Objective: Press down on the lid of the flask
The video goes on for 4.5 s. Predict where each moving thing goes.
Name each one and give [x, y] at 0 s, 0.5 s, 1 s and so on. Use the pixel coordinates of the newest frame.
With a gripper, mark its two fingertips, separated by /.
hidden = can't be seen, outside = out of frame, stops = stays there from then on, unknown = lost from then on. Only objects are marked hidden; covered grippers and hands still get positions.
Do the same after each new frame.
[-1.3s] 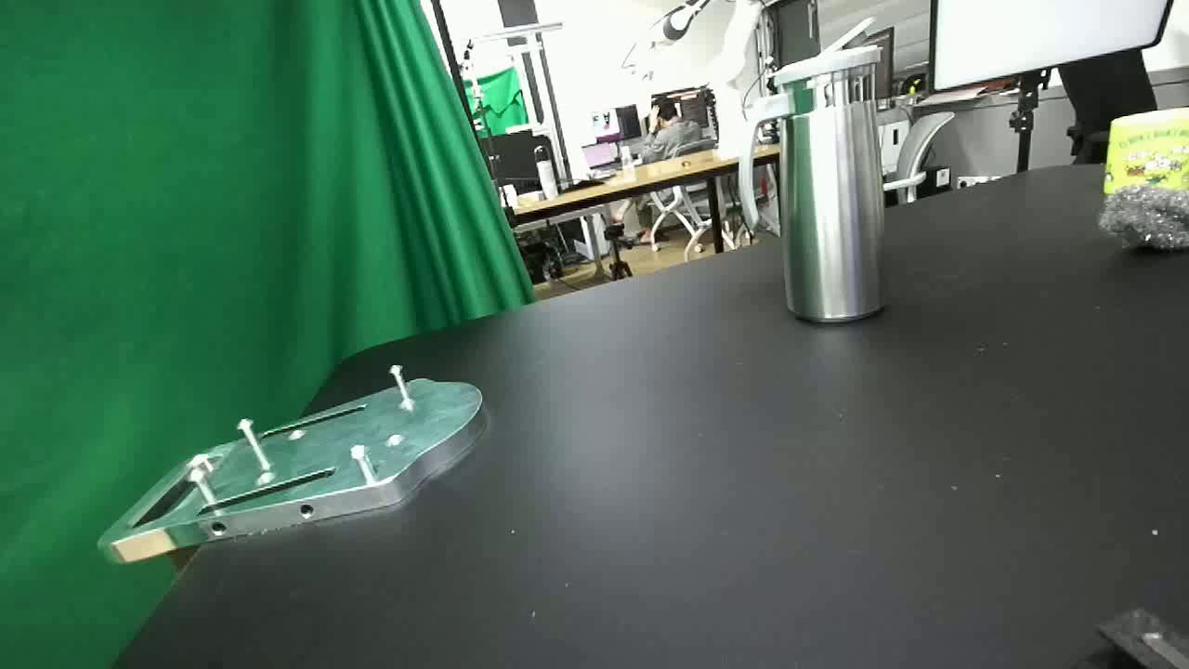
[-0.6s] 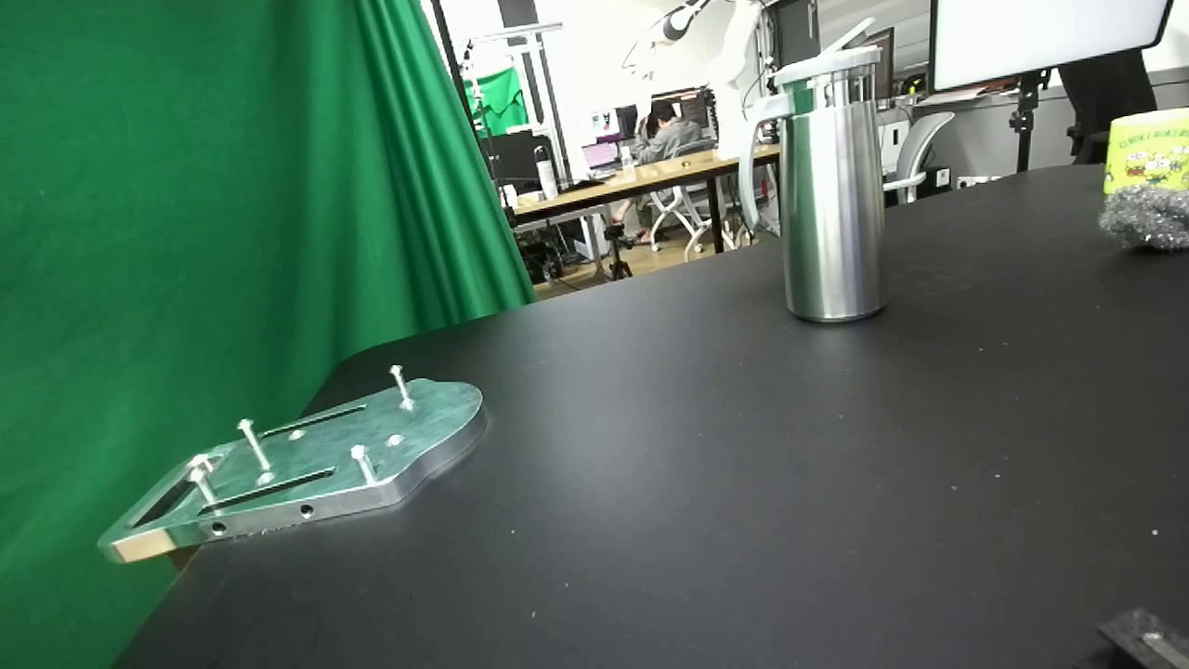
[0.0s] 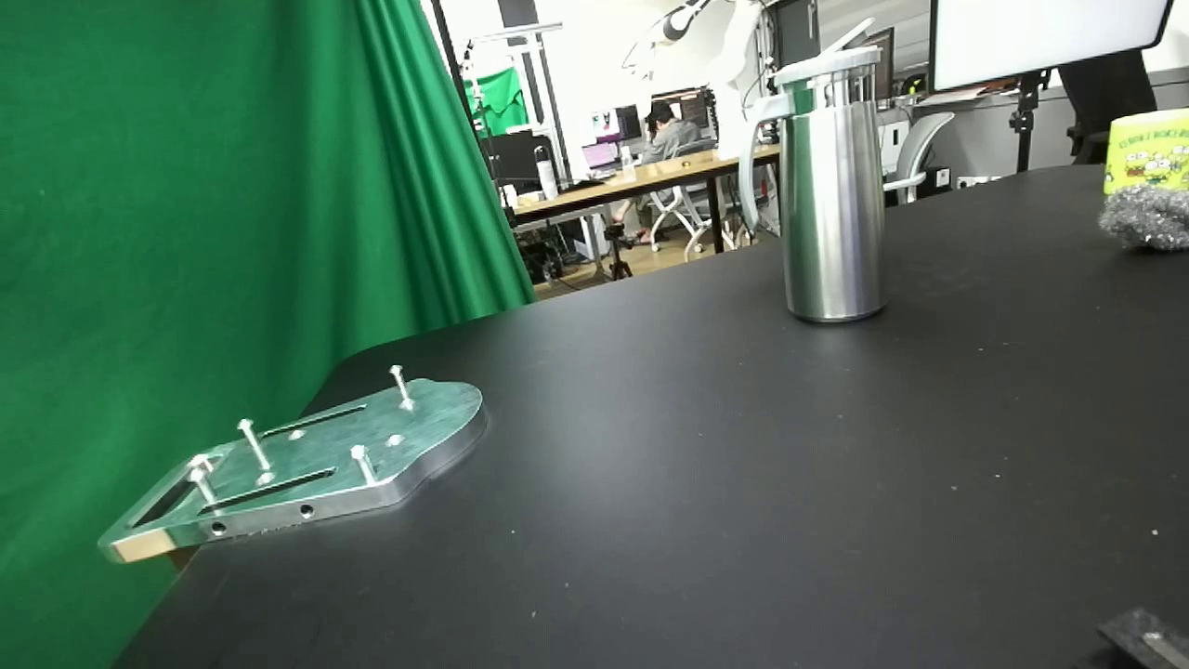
black robot gripper: outside outside outside outside [853, 15]/[866, 11] [859, 19]/[872, 15] [863, 27]/[877, 23] [866, 37]/[880, 33] [869, 43]/[884, 39] [856, 22]/[870, 18]

